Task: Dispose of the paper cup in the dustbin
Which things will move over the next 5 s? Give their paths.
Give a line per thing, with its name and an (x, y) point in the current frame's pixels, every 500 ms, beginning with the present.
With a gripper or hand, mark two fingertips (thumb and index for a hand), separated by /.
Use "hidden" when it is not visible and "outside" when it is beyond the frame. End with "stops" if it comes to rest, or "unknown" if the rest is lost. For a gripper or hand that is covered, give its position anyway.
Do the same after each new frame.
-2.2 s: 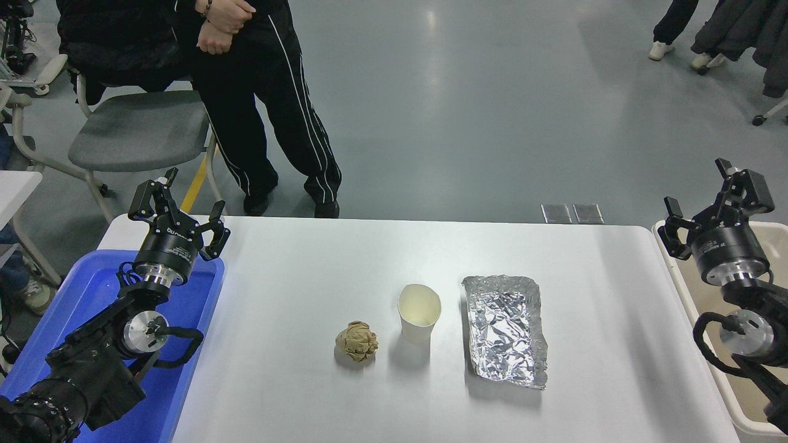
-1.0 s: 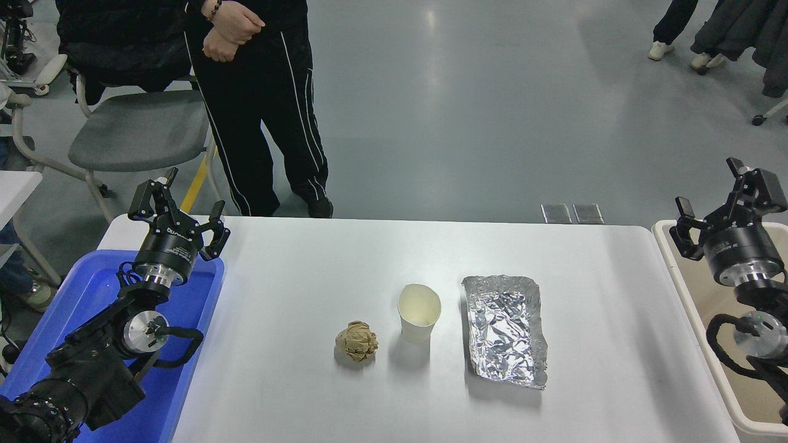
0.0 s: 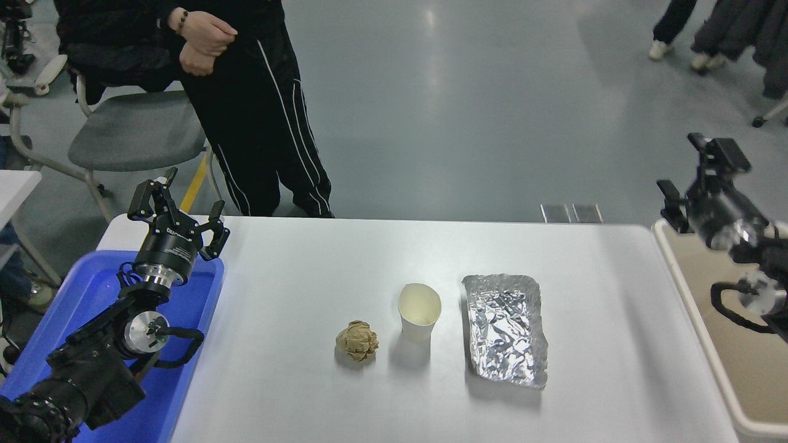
white paper cup: (419, 313) (419, 313) (419, 313) (419, 313) (419, 313) (419, 313) (419, 313) (422, 314) (429, 316) (424, 293) (412, 226)
left hand: (183, 65)/(192, 74) (199, 63)/(207, 71) stops
right hand: (236, 31)/(230, 41) (251, 30)/(244, 40) stops
robot's right gripper: (685, 125)/(660, 170) (551, 132)/(578, 161) (468, 213)/(509, 208) (426, 279)/(464, 264) (431, 296)/(469, 283) (414, 297)/(452, 291) (421, 311)/(457, 306) (432, 308)/(452, 305) (440, 306)/(447, 305) (441, 304)/(441, 304) (423, 217)/(423, 217)

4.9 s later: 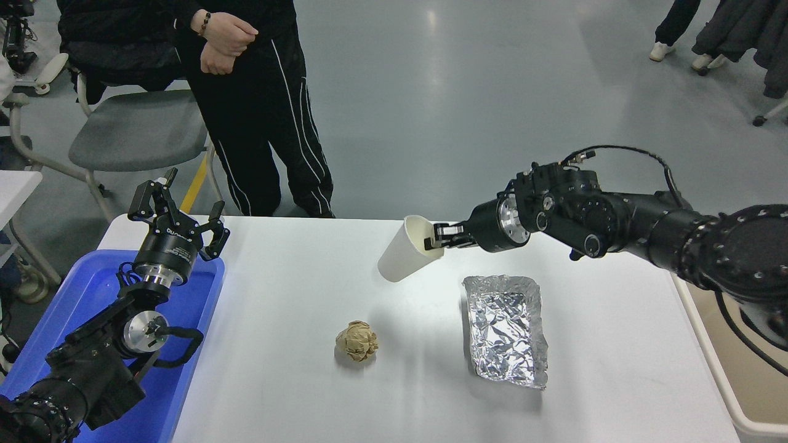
white paper cup: (409, 249) (421, 156) (522, 89) (667, 120) (757, 166) hidden (774, 317) hidden hidden hidden hidden
left hand: (203, 65)/(212, 73) (202, 65)/(211, 73) (202, 65)/(211, 73) (205, 65)/(213, 73) (205, 65)/(214, 73) (203, 66)/(211, 74) (204, 65)/(213, 74) (204, 64)/(213, 71) (216, 62)/(225, 70) (241, 60)/(250, 69) (234, 60)/(243, 69)
right hand: (256, 31)/(250, 41) (255, 31)/(249, 41) (255, 31)/(249, 41) (258, 30)/(251, 40) (258, 31)/(252, 40) (257, 32)/(251, 41) (259, 31)/(252, 41) (259, 30)/(252, 39) (270, 30)/(263, 39) (296, 27)/(289, 37) (288, 26)/(281, 36)
robot's right gripper: (422, 243)/(422, 243) (436, 161)/(436, 161) (533, 97)/(533, 97) (692, 125)/(692, 125) outside outside outside (772, 302)/outside (728, 238)/(758, 279) (652, 145)/(664, 189) (625, 58)/(611, 109)

